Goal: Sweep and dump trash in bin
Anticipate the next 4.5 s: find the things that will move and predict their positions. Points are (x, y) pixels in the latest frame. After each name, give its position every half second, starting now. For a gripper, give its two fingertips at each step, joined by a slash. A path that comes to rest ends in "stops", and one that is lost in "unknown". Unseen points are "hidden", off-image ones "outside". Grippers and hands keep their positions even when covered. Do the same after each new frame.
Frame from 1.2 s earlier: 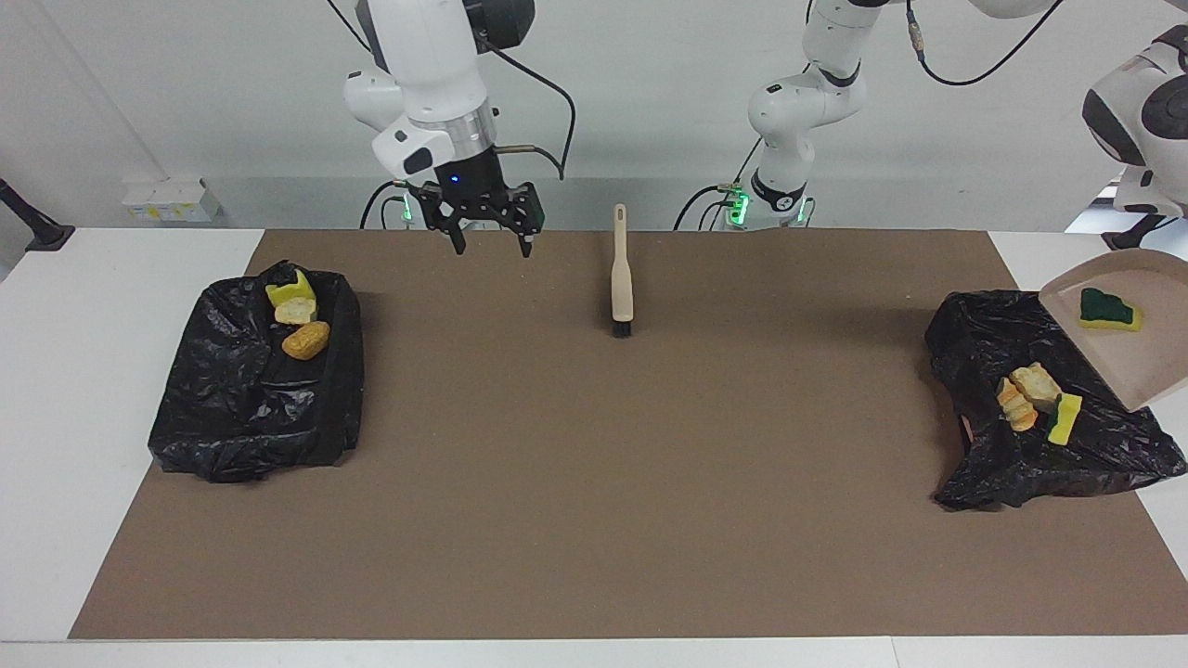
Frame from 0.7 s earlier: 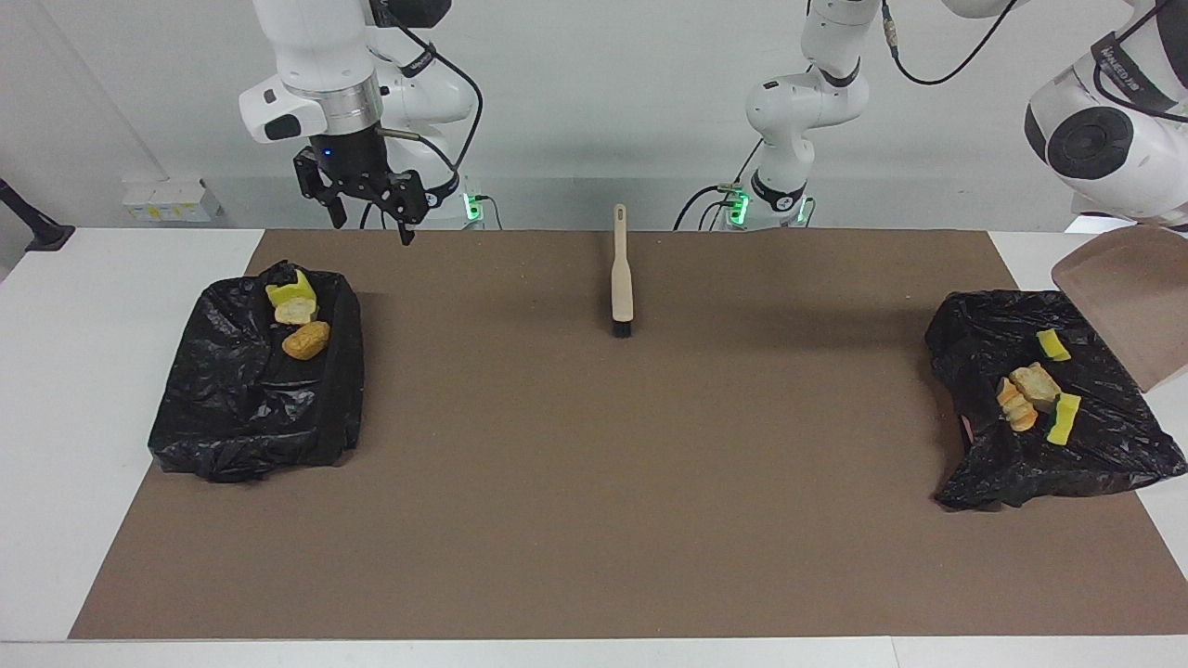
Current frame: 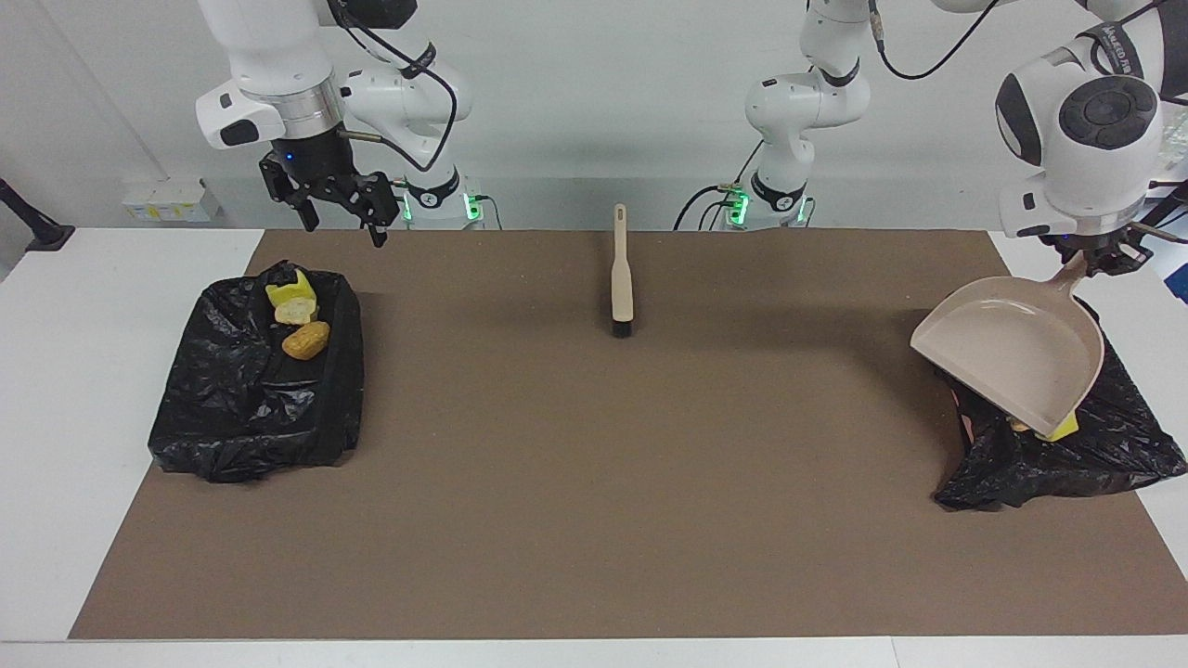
beige dustpan: (1013, 345) (934, 369) (817, 376) (726, 388) (683, 408) (627, 431) stops
robot's left gripper: (1072, 259)/(1093, 269) (957, 283)/(979, 289) (815, 287)/(835, 289) (698, 315)/(716, 317) (630, 357)/(647, 359) (619, 358)/(640, 360) (647, 360)/(700, 360) (752, 369)/(809, 369) (859, 351)/(920, 353) (905, 297)/(967, 300)

